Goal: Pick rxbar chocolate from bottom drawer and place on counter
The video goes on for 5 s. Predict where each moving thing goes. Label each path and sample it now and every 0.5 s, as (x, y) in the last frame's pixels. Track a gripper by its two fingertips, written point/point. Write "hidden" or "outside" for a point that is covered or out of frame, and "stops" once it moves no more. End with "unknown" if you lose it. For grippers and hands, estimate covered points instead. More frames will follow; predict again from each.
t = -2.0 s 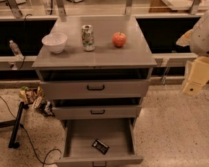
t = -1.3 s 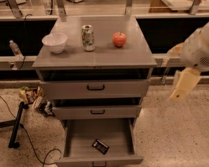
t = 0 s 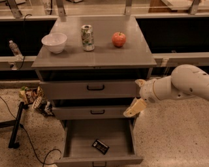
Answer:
robot gripper: (124, 115)/(136, 81) (122, 120)/(134, 88) (116, 135)/(131, 108) (111, 143)/(127, 118) (108, 147)/(123, 122) (103, 148)/(117, 124) (97, 148)/(110, 126) (93, 149)/(108, 129) (89, 149)/(105, 131) (92, 151)/(108, 133) (92, 152)/(109, 134)

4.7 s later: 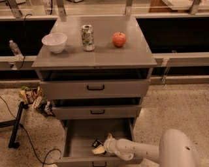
black rxbar chocolate bar: (101, 147) (101, 147) (101, 147) (101, 147) (101, 147) (101, 147) (101, 146) (103, 144) (104, 141) (106, 138) (110, 139)
robot gripper: (92, 152)/(109, 133) (92, 151)/(108, 134) (91, 152)/(107, 134) (91, 153)/(106, 135) (92, 151)/(105, 136) (94, 148)/(104, 137) (95, 146)/(103, 137) (96, 144)/(103, 137) (97, 141)/(104, 133) (99, 137)/(105, 130) (103, 137)/(109, 130)

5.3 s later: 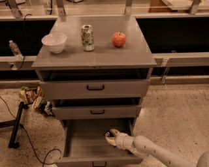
black rxbar chocolate bar: (112, 139) (111, 137) (106, 132) (105, 126) (104, 121) (104, 120) (105, 117) (103, 107) (99, 92) (99, 90) (102, 79)
robot gripper: (106, 138)/(111, 130) (104, 136)/(109, 128) (100, 131)/(106, 123) (98, 126)/(104, 117) (97, 121)/(104, 111) (97, 120)/(104, 110) (97, 117)/(104, 106) (94, 107)/(102, 95) (90, 93)/(98, 79) (90, 90)/(98, 76) (92, 79)/(100, 65)

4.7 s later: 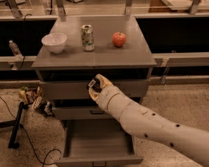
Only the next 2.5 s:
black rxbar chocolate bar: (99, 89) (104, 74) (108, 58) (111, 48) (111, 51) (110, 53)
robot gripper: (90, 89)/(98, 75) (94, 74)/(101, 60) (97, 59)/(104, 45) (100, 49)/(106, 35) (100, 50)/(107, 35) (100, 51)/(108, 35)

